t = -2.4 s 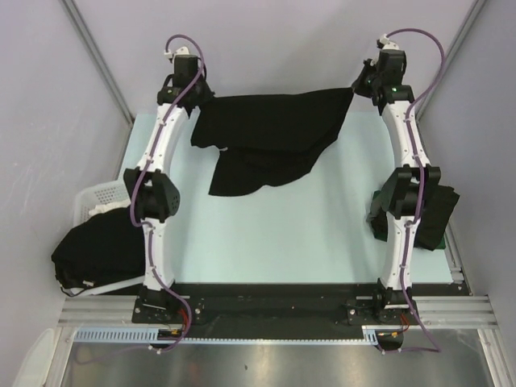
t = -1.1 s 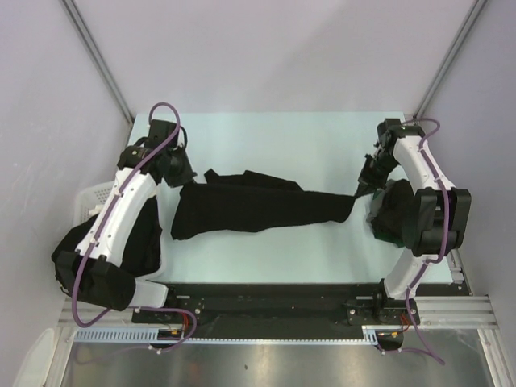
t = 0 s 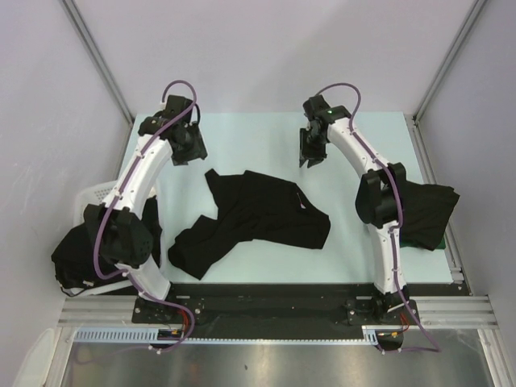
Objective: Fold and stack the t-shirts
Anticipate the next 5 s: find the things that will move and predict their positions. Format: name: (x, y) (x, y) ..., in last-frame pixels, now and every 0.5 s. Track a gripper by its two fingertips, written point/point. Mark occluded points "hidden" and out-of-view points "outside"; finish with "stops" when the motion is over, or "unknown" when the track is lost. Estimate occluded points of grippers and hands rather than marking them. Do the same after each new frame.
black t-shirt: (250, 219) (250, 219) (250, 219) (250, 219) (250, 219) (250, 219) (250, 219) (250, 219) (250, 219) (275, 197) (286, 190)
robot's left gripper: (188, 162)/(202, 158) (184, 160)/(198, 155) (184, 160)/(199, 156) (183, 161)/(198, 156) (181, 168)/(198, 162) (180, 170)/(197, 164) (181, 169)/(198, 164) (181, 169)/(198, 164) (181, 169)/(198, 164) (183, 169)/(200, 163) (196, 169)/(212, 164)
robot's right gripper: (302, 166)/(308, 166) (277, 159)/(283, 160) (255, 167)/(260, 167) (247, 172)/(252, 171) (239, 162)/(244, 162) (245, 167)/(251, 166) (252, 170)/(257, 170) (245, 175)/(250, 174) (248, 176)/(248, 176) (304, 149)/(304, 149) (329, 146)/(329, 146)

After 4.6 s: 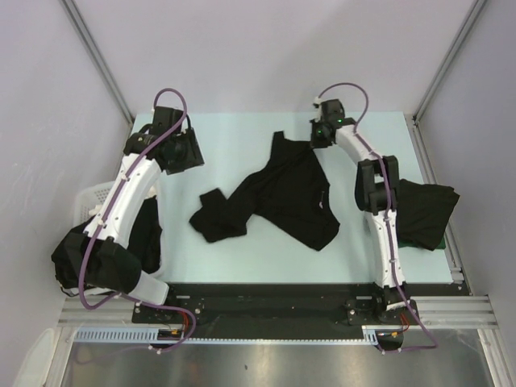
black t-shirt: (278, 194) (287, 190) (289, 189) (290, 189) (290, 189) (290, 189) (290, 189) (291, 187) (293, 169) (295, 150) (286, 131)
robot's left gripper: (184, 169)/(201, 163) (198, 169)/(214, 165) (216, 172)/(231, 168) (216, 170)/(230, 166) (217, 174)/(231, 171) (217, 174)/(230, 171) (218, 178)/(229, 175) (221, 177)/(225, 176) (220, 177)/(220, 177) (203, 111)/(203, 111) (164, 93)/(164, 93)
robot's right gripper: (310, 148)/(310, 148) (329, 147)/(329, 147) (338, 146)/(338, 146) (340, 146)/(340, 146) (341, 147)/(341, 147) (342, 147)/(342, 147) (343, 146)/(343, 146) (343, 147)/(343, 147) (343, 147)/(343, 147) (351, 105)/(351, 105) (367, 86)/(367, 86)

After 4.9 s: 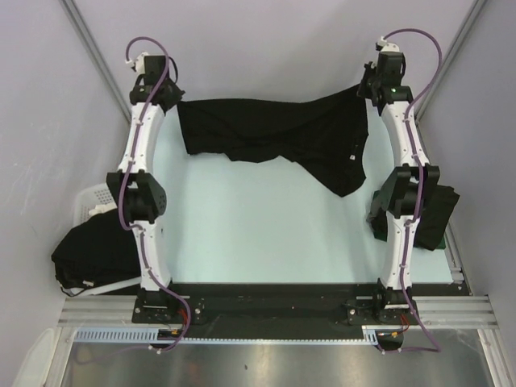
black t-shirt: (288, 135) (277, 118) (282, 115) (270, 86) (272, 76) (280, 94) (292, 140) (294, 182) (285, 195) (277, 208) (274, 212)
robot's left gripper: (175, 98)/(175, 98) (156, 80)/(156, 80) (170, 78)/(170, 78) outside outside outside (131, 31)/(131, 31) (179, 176)/(179, 176) (179, 223)/(179, 223) (175, 231)/(184, 226) (181, 203)/(189, 198)
robot's right gripper: (362, 88)/(362, 88) (376, 64)/(376, 64) (371, 50)/(371, 50) outside outside outside (409, 15)/(409, 15) (384, 167)/(384, 167) (378, 227)/(378, 227) (364, 221)/(375, 228) (360, 182)/(371, 186)

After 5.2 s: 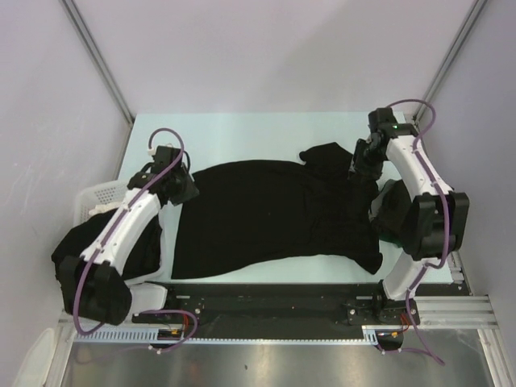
black t-shirt: (274, 212) (274, 212) (274, 212) (274, 212) (274, 212) (274, 212) (274, 212) (272, 210) (267, 206) (264, 201) (262, 199)
robot's left gripper: (188, 197)/(195, 194) (202, 173)/(210, 169) (199, 158)/(207, 154) (189, 166)/(197, 162) (191, 174)/(198, 171) (192, 179)/(199, 176) (197, 173)/(197, 173) (193, 157)/(193, 157) (189, 142)/(189, 142) (181, 141)/(181, 141) (186, 145)/(187, 144)
robot's right gripper: (350, 178)/(361, 181) (336, 153)/(346, 155) (346, 154)/(358, 156) (347, 157)/(358, 160) (349, 157)/(360, 159) (350, 156)/(361, 159) (351, 158)/(362, 160) (350, 159)/(361, 161) (344, 157)/(355, 159) (330, 145)/(340, 146) (316, 139)/(326, 140)

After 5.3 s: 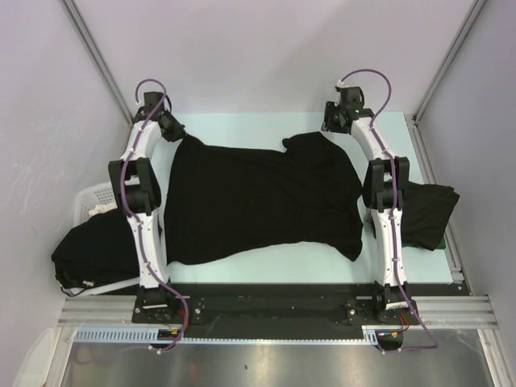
robot's left gripper: (184, 137)/(185, 135) (193, 142)/(195, 140) (194, 141)/(196, 139) (196, 143)/(198, 141) stops
robot's right gripper: (322, 129)/(332, 130) (323, 135)/(332, 137) (322, 142)/(330, 143) (320, 142)/(325, 143) (323, 142)/(323, 142) (337, 139)/(337, 139) (336, 136)/(340, 137) (335, 139)/(339, 140) (325, 142)/(326, 143) (329, 142)/(329, 142) (340, 141)/(340, 141)

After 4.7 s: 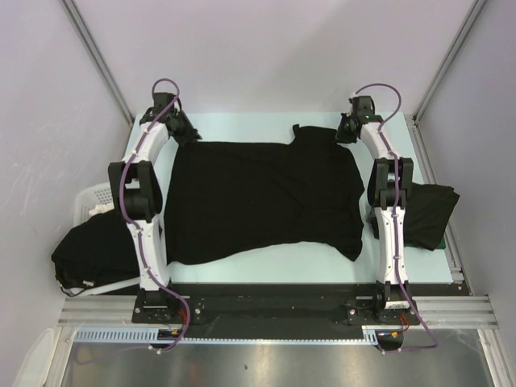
robot's left gripper: (199, 141)/(201, 139) (198, 141)/(201, 139) (198, 145)/(201, 143) (198, 146)/(201, 145) (194, 142)/(197, 140) (204, 146)/(204, 146) (209, 159)/(209, 159) (210, 157)/(210, 157) (211, 154)/(211, 154) (213, 151)/(213, 151) (212, 148)/(212, 148)
robot's right gripper: (335, 141)/(335, 141) (340, 140)/(340, 140) (341, 128)/(341, 128) (338, 126)/(343, 127) (340, 116)/(348, 118) (342, 115)/(342, 115) (338, 130)/(338, 130) (337, 145)/(337, 145) (338, 147)/(338, 147) (336, 144)/(336, 144) (334, 139)/(334, 139)

